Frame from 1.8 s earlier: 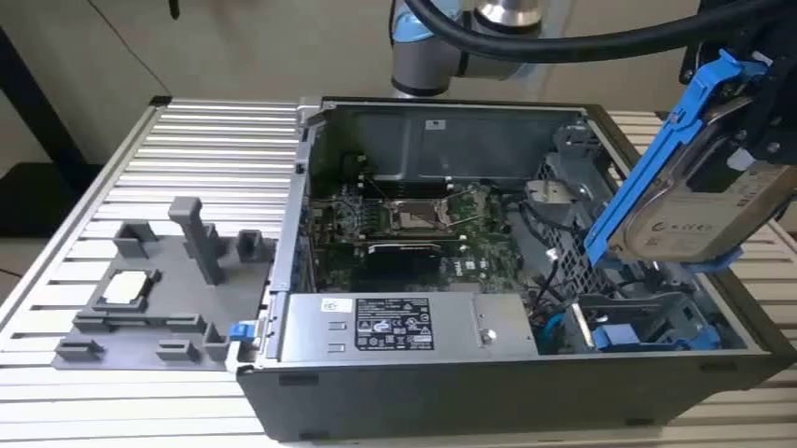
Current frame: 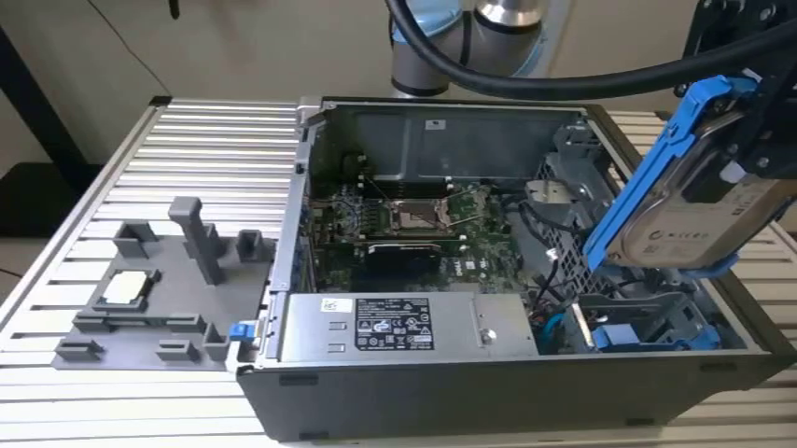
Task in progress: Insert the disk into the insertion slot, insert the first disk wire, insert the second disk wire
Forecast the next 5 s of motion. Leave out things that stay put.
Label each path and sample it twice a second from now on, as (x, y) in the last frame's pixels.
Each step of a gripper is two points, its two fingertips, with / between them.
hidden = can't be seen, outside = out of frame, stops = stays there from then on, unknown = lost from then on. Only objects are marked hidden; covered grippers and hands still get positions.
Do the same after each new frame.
hard disk in blue caddy: (707, 185) (711, 191) (713, 197) (714, 204) (714, 209) (714, 215) (712, 222) (709, 227) (706, 233) (702, 237) (698, 242)
gripper: (678, 176)/(697, 199) (676, 182)/(695, 205) (680, 188)/(699, 211) (683, 194)/(702, 217) (683, 201)/(702, 224) (683, 207)/(700, 230) (681, 213)/(698, 235) (678, 218)/(695, 241) (675, 223)/(692, 246) (671, 228)/(688, 251) (668, 233)/(685, 255)

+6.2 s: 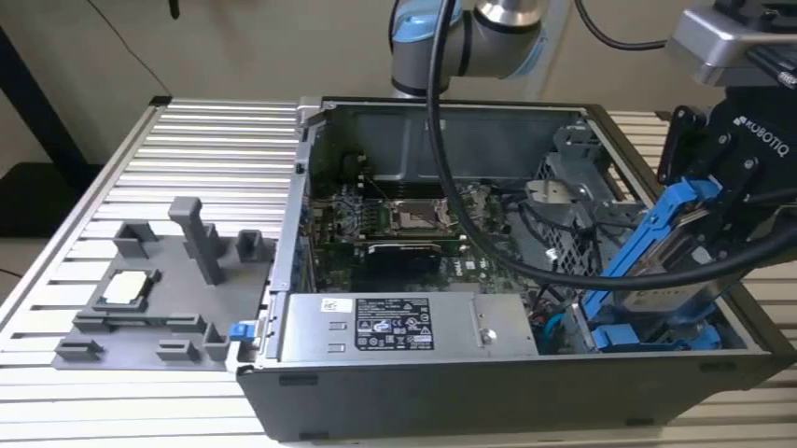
hard disk in blue caddy: (689, 253) (686, 257) (682, 261) (678, 268) (673, 273) (671, 276) (669, 278) (664, 284) (654, 296) (645, 307) (636, 318)
gripper: (660, 244)/(675, 267) (657, 249)/(671, 271) (651, 255)/(666, 277) (646, 262)/(660, 284) (641, 268)/(654, 290) (636, 274)/(649, 296) (633, 277)/(646, 299) (633, 277)/(646, 299) (633, 276)/(647, 300) (633, 272)/(650, 301) (642, 259)/(661, 289)

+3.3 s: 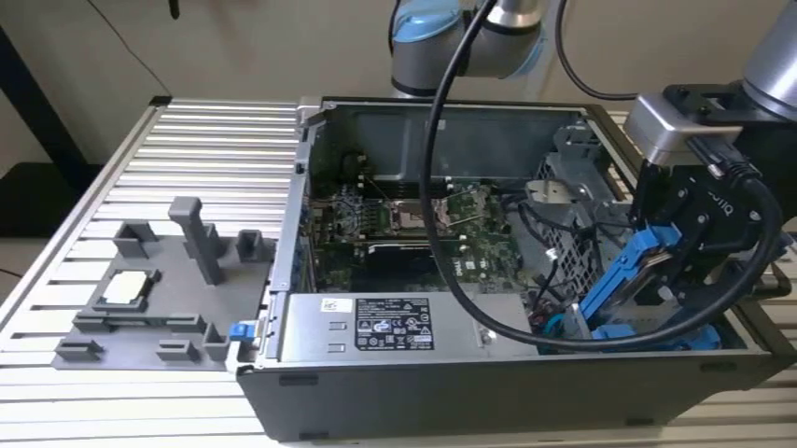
hard disk in blue caddy: (667, 280) (658, 291) (649, 302) (639, 314) (630, 325) stops
gripper: (633, 277)/(646, 299) (633, 277)/(646, 299) (631, 273)/(649, 303) (638, 265)/(656, 295) (649, 251)/(669, 281) (656, 242)/(677, 273) (660, 242)/(681, 273) (676, 241)/(698, 271) (689, 238)/(712, 268) (681, 231)/(705, 260) (670, 222)/(692, 249)

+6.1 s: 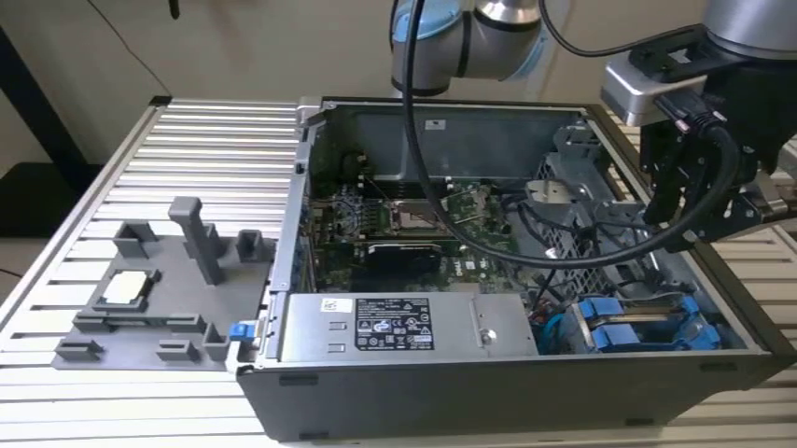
gripper: (655, 220)/(676, 246) (655, 220)/(675, 246) (658, 226)/(671, 241) (661, 230)/(667, 237) (662, 230)/(668, 237) (666, 230)/(673, 238) (667, 232)/(674, 240) (666, 236)/(672, 244) (667, 242)/(674, 251) (672, 252)/(679, 260) (675, 260)/(681, 269)

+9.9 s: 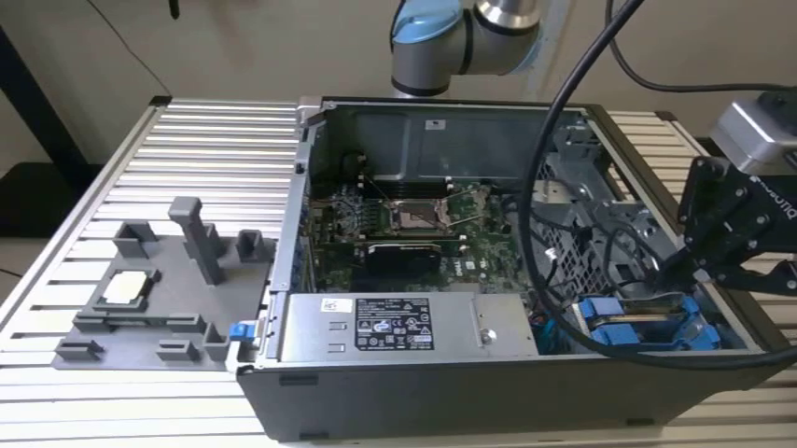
gripper: (671, 271)/(676, 280) (670, 276)/(675, 285) (668, 280)/(673, 289) (666, 283)/(671, 292) (666, 284)/(671, 293) (665, 285)/(670, 294) (664, 286)/(669, 295) (664, 287)/(669, 296) (662, 289)/(667, 298) stops

